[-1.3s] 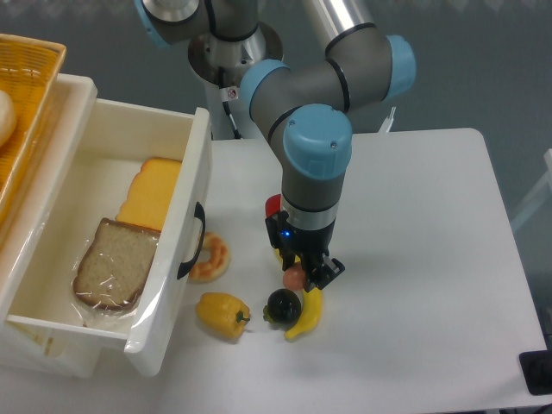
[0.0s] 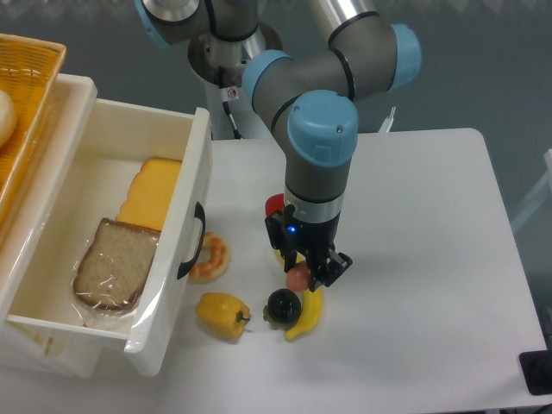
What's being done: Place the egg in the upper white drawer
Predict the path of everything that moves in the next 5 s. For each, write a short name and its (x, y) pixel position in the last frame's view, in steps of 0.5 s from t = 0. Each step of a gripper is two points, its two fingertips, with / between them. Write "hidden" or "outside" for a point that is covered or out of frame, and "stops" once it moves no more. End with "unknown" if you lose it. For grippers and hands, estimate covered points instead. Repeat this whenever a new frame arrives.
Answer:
brown egg: (298, 278) (291, 267) (252, 245) (195, 214) (145, 181) (130, 186) (116, 192) (112, 194) (108, 196) stops
gripper: (307, 281)/(297, 273) (302, 275)/(289, 269) (269, 243)/(256, 237) (191, 223)/(181, 214) (152, 184)/(145, 174) (132, 187)/(128, 177) (124, 200)/(120, 189) (120, 202)/(116, 190) (116, 205)/(112, 191) stops

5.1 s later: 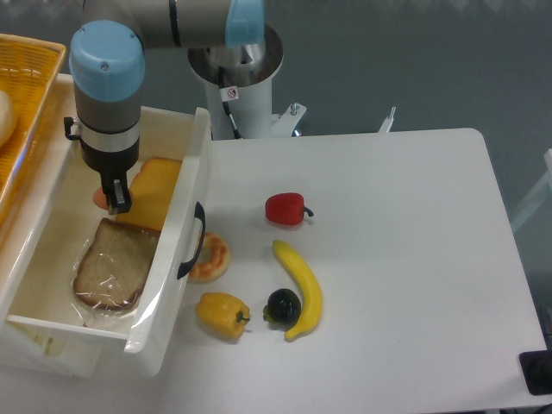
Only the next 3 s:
brown egg: (105, 198) (105, 199) (105, 200) (110, 207) (116, 188) hidden (116, 166)
gripper: (114, 208)/(109, 190) (114, 211)/(109, 191) (115, 213)/(108, 188) (115, 216)/(109, 190) (115, 218)/(107, 183) (117, 218)/(106, 172) (140, 199)/(114, 159)

